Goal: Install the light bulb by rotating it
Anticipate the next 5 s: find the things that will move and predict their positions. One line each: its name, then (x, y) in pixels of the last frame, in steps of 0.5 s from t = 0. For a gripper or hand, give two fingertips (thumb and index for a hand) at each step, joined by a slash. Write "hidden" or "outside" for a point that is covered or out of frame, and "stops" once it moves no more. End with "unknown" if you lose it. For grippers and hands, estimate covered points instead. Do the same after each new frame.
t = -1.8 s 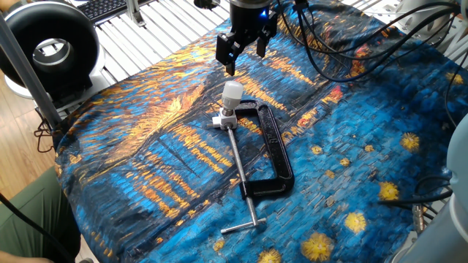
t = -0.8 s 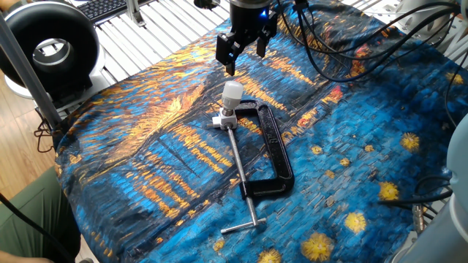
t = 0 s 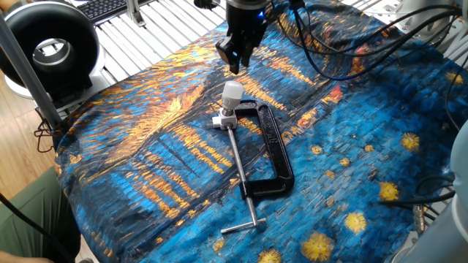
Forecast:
gripper: (238, 70)/(238, 70) (232, 72)/(233, 71) (228, 77)/(228, 77) (230, 76)/(230, 75) (232, 78)/(233, 77) (230, 77)/(230, 77) (225, 80)/(225, 80) (223, 85)/(231, 81) (227, 91)/(236, 79) (233, 85)/(238, 73) (240, 86)/(246, 71)

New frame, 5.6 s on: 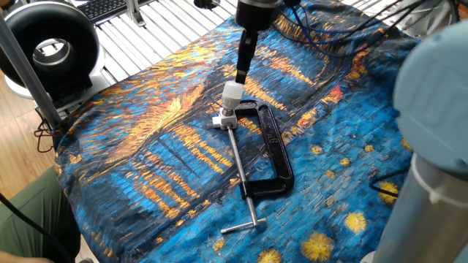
gripper: (239, 81)/(243, 68) (235, 79)/(237, 66) (231, 82)/(232, 70) (232, 86)/(232, 74) (234, 92)/(231, 78) (233, 97)/(230, 82) (233, 100)/(230, 86) (234, 102)/(229, 86) (233, 98)/(230, 83) stops

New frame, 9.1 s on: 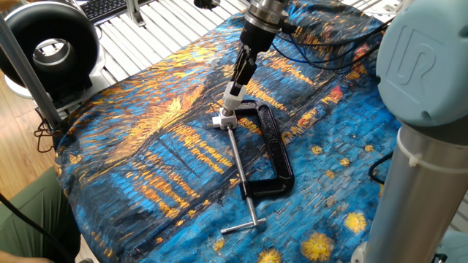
white light bulb: (233, 97) (232, 95) (230, 94) (226, 94) (224, 93) (224, 84) (221, 79) (220, 80) (222, 84) (223, 86) (223, 89)
hand on the left: outside outside outside outside outside outside outside outside (53, 204)/(57, 194) (56, 201)/(59, 193) (61, 198)/(62, 190)
hand on the right: outside outside outside outside outside outside outside outside (224, 210)/(245, 205) (232, 213)/(252, 209) (234, 213)/(254, 206)
gripper: (233, 94)/(232, 87) (231, 91)/(231, 88) (229, 86)/(229, 86) (224, 87)/(224, 87) (222, 87)/(222, 87) (222, 80)/(223, 80) (219, 74)/(220, 74) (216, 77)/(217, 77) (219, 80)/(219, 79) (221, 80)/(221, 80) (221, 83)/(222, 83)

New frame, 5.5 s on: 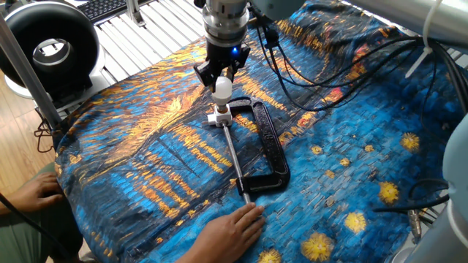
white light bulb: (222, 92) (224, 95) (227, 99) (228, 99) (227, 97) (223, 95) (221, 95) (221, 96) stops
gripper: (220, 87)/(221, 87) (222, 91)/(222, 91) (227, 97)/(228, 96) (228, 98)/(228, 98) (225, 94)/(225, 94) (221, 91)/(221, 90) (219, 90)/(219, 90) (218, 92)/(219, 92) stops

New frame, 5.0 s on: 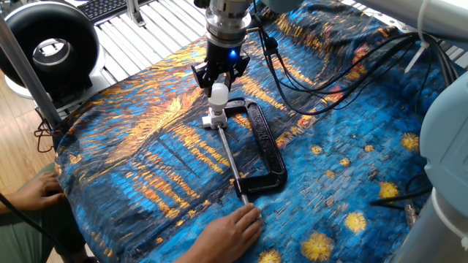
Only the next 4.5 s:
hand on the left: (63, 195)/(63, 188) (64, 196)/(64, 188) (156, 193)/(168, 169) (213, 184)/(229, 161) (215, 182)/(230, 159) stops
hand on the right: (233, 214)/(252, 205) (233, 214)/(252, 205) (233, 214)/(252, 204) (230, 200)/(253, 194) (228, 180)/(257, 179) stops
gripper: (216, 94)/(217, 94) (215, 96)/(215, 96) (217, 96)/(218, 96) (216, 95)/(216, 95) (215, 94)/(215, 94) (211, 101)/(224, 96) (211, 104)/(231, 95) (214, 104)/(232, 95) (219, 100)/(234, 90) (224, 92)/(233, 79)

